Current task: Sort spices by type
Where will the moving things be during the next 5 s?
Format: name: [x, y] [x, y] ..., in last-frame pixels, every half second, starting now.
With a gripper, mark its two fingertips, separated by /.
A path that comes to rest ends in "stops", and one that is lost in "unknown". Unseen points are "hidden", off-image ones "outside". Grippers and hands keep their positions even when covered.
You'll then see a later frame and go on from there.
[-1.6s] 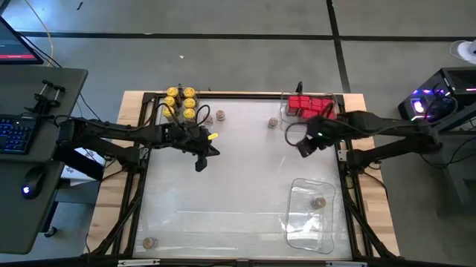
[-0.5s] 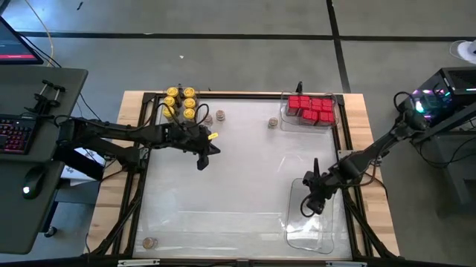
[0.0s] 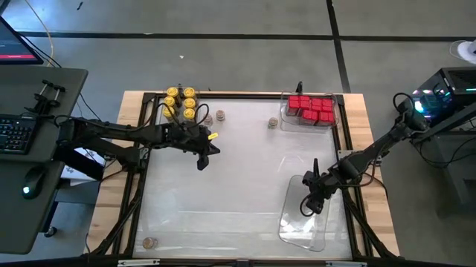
clear plastic tray: [305, 213] [301, 210] [297, 208] [294, 205] [294, 205] [294, 205] [294, 206] [295, 206] [296, 206] [298, 207] [301, 205]
robot's left gripper: [220, 152]/[220, 152] [220, 152]/[220, 152] [220, 152]/[220, 152] [220, 152]/[220, 152] [222, 161]/[222, 161] [252, 196]/[252, 196] [265, 219]/[265, 219] [269, 230]/[269, 230] [266, 215]/[266, 215] [270, 226]/[270, 226] [275, 219]/[275, 219]
robot's right gripper: [308, 205]/[311, 199] [303, 200]/[308, 195] [300, 199]/[306, 192] [294, 199]/[300, 192] [287, 187]/[292, 179] [290, 185]/[290, 184] [297, 203]/[297, 203] [295, 210]/[295, 210] [293, 208]/[293, 208] [306, 197]/[306, 197] [299, 177]/[299, 177]

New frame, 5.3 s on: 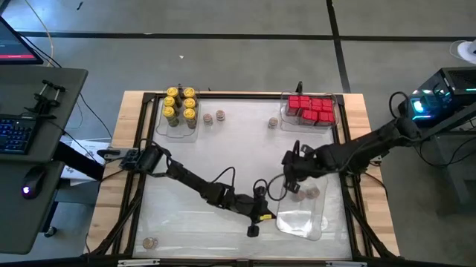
robot's left gripper: [276, 218]/[276, 218] [278, 216]/[278, 216] [275, 218]/[275, 218] [260, 193]/[260, 193] [246, 204]/[246, 204] [244, 204]/[244, 204] stops
robot's right gripper: [289, 170]/[289, 170] [282, 168]/[282, 168] [295, 176]/[295, 176] [299, 190]/[299, 190] [300, 189]/[300, 189] [303, 182]/[303, 182] [306, 179]/[306, 179] [314, 184]/[314, 184] stops

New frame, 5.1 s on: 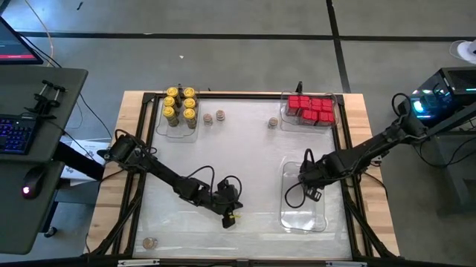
robot's left gripper: [243, 207]/[243, 207] [243, 207]/[243, 207] [243, 207]/[243, 207] [241, 210]/[241, 210] [241, 210]/[241, 210] [235, 184]/[235, 184] [232, 117]/[232, 117] [218, 111]/[218, 111] [219, 107]/[219, 107] [221, 113]/[221, 113] [238, 134]/[238, 134]
robot's right gripper: [314, 182]/[314, 182] [317, 174]/[317, 174] [306, 178]/[306, 178] [294, 216]/[294, 216] [295, 226]/[295, 226] [281, 190]/[281, 190] [272, 147]/[272, 147] [265, 127]/[265, 127] [266, 117]/[266, 117] [266, 117]/[266, 117] [271, 128]/[271, 128]

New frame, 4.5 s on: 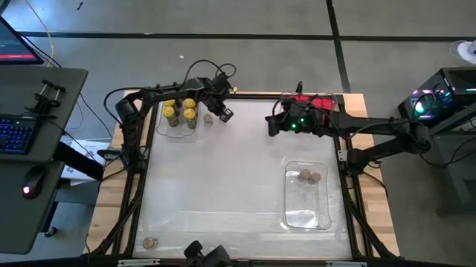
small brown-lidded spice jar: hidden hidden hidden [261, 154] [261, 154] [261, 154] [261, 154] hidden [288, 174] hidden hidden
robot's left gripper: [221, 114]/[221, 114] [240, 137]/[240, 137] [268, 158]/[268, 158] [258, 127]/[258, 127] [236, 123]/[236, 123] [222, 130]/[222, 130] [222, 132]/[222, 132] [225, 130]/[225, 130] [237, 137]/[237, 137] stops
robot's right gripper: [266, 117]/[266, 117] [272, 128]/[272, 128] [280, 124]/[280, 124] [276, 128]/[277, 128] [256, 154]/[261, 146] [258, 157]/[261, 144] [258, 154]/[261, 146] [265, 158]/[268, 150] [294, 187]/[297, 180] [292, 177]/[298, 173] [288, 179]/[298, 175]

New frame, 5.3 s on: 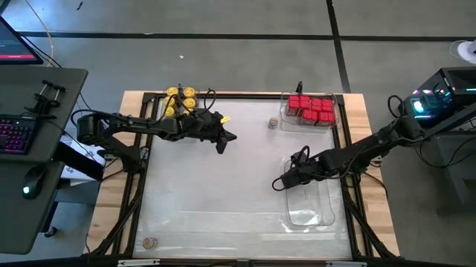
robot's left gripper: [237, 138]/[237, 138] [237, 138]/[237, 138] [237, 139]/[237, 139] [237, 138]/[237, 138] [237, 138]/[237, 138] [236, 139]/[236, 139] [236, 139]/[236, 139] [220, 113]/[220, 113] [206, 116]/[206, 116] [206, 116]/[206, 116] [237, 135]/[237, 135]
robot's right gripper: [286, 180]/[297, 176] [288, 187]/[293, 178] [293, 178]/[293, 178] [290, 176]/[290, 176] [290, 179]/[290, 179] [294, 170]/[294, 170] [294, 167]/[294, 167] [283, 150]/[283, 150] [264, 151]/[264, 151] [262, 152]/[262, 152] [271, 143]/[271, 143]

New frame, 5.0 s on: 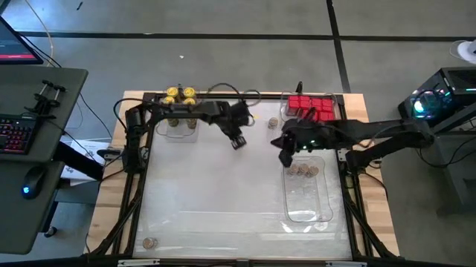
small brown-lidded spice jar: hidden hidden [254, 151] [258, 151] [265, 153] [269, 154] [269, 154] [269, 154] hidden hidden [280, 147]
robot's left gripper: [237, 135]/[237, 135] [262, 145]/[262, 145] [240, 122]/[240, 122] [246, 147]/[246, 147] [265, 156]/[265, 156] [247, 137]/[247, 137] [230, 116]/[230, 116] [220, 125]/[220, 125] [219, 124]/[219, 124] [218, 124]/[218, 124] [220, 115]/[220, 115]
robot's right gripper: [271, 143]/[271, 143] [278, 134]/[278, 134] [271, 135]/[271, 135] [271, 135]/[271, 135] [270, 133]/[270, 133] [269, 140]/[271, 137] [267, 157]/[269, 146] [269, 158]/[270, 147] [267, 160]/[269, 149] [269, 160]/[270, 153] [287, 156]/[290, 149]

